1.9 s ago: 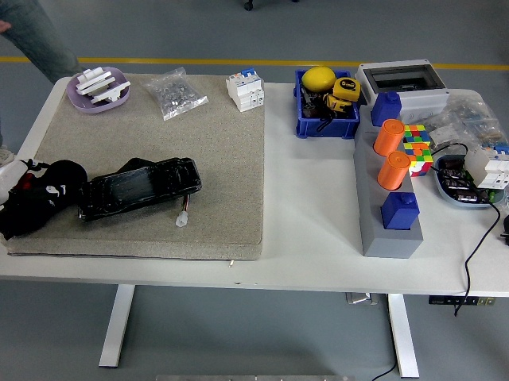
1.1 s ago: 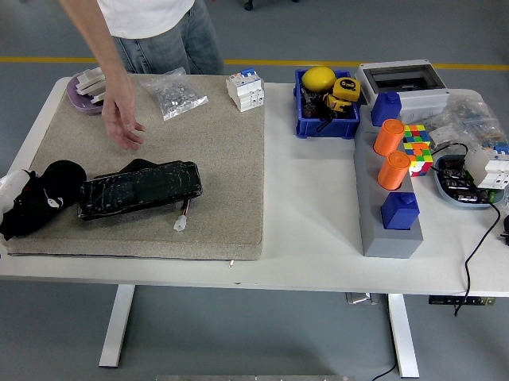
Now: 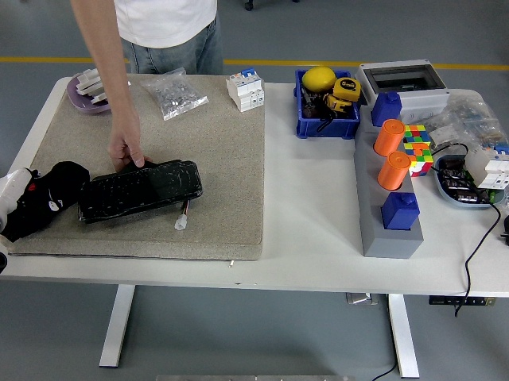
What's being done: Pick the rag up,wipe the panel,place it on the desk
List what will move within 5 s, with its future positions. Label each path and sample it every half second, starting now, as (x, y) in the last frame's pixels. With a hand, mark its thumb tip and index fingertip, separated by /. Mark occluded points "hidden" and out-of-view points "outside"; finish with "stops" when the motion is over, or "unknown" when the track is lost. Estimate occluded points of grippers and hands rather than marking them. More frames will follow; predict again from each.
black rag: (45, 200) (46, 196) (31, 182) (41, 198) (69, 198) (102, 192) (135, 187) (159, 186) (172, 187) (156, 183) (126, 184)
white and black robot hand: (63, 209)/(50, 180) (60, 204)/(48, 176) (41, 192)/(27, 164) (55, 205)/(41, 178) (84, 207)/(70, 179) (113, 203)/(103, 172) (143, 200)/(136, 168) (167, 200)/(163, 167) (181, 200)/(179, 167) (165, 196)/(161, 164) (138, 198)/(131, 166)

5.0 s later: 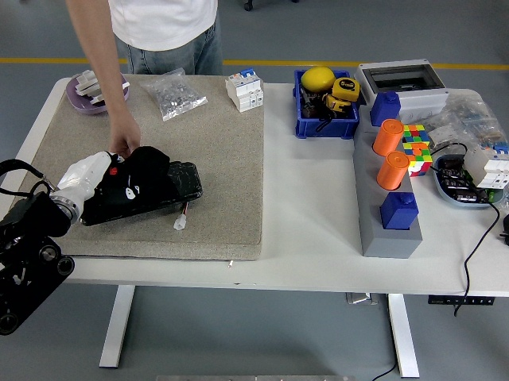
black rag: (126, 184) (94, 188) (66, 196) (80, 197) (121, 192) (158, 187) (177, 184) (161, 187) (135, 191) (105, 197) (81, 202)
white and black robot hand: (138, 198)/(131, 166) (107, 200)/(98, 169) (80, 208)/(69, 178) (92, 210)/(83, 178) (131, 205)/(125, 172) (166, 201)/(163, 167) (184, 199)/(183, 165) (168, 201)/(166, 167) (144, 206)/(140, 173) (115, 211)/(109, 178) (92, 215)/(84, 182)

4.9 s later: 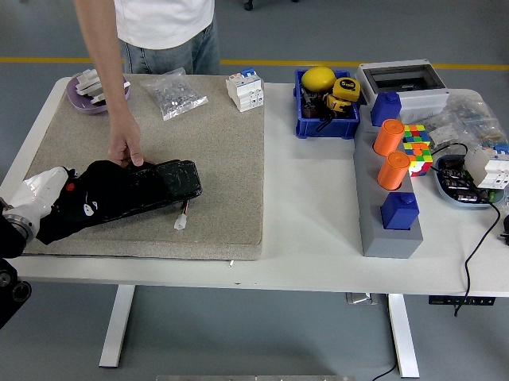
black rag: (85, 201) (66, 205) (97, 198) (138, 190) (163, 184) (168, 182) (148, 185) (120, 190) (87, 195) (53, 196) (35, 188)
white and black robot hand: (95, 214)/(87, 182) (79, 217)/(70, 185) (109, 212)/(103, 179) (146, 206)/(145, 171) (170, 199)/(171, 164) (175, 197)/(177, 162) (157, 200)/(156, 166) (130, 204)/(126, 170) (98, 209)/(91, 176) (66, 208)/(56, 177) (48, 198)/(36, 169)
human hand (left in image): (139, 165)/(122, 168) (139, 165)/(120, 170) (140, 164)/(122, 169) (141, 164)/(122, 168) (140, 164)/(121, 168) (139, 164)/(121, 167) (140, 164)/(121, 168) (138, 164)/(120, 168) (138, 165)/(119, 169) (139, 165)/(121, 169) (133, 121)/(124, 128)

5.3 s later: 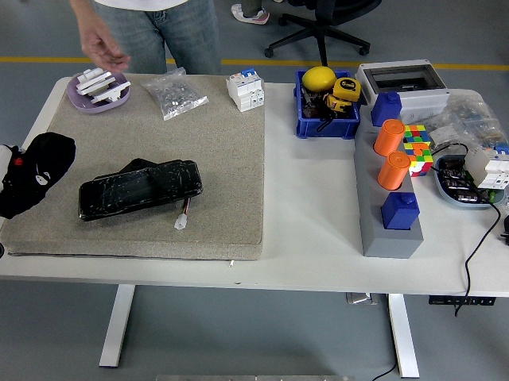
black rag: (37, 175) (47, 183) (44, 187) (43, 190) stops
white and black robot hand: (50, 183)/(36, 157) (63, 189)/(49, 164) (60, 194)/(47, 167) (54, 198)/(42, 164) (52, 187)/(40, 149) (49, 149)/(29, 120) (29, 131)/(26, 114) (22, 128)/(17, 114) (13, 125)/(8, 112) stops

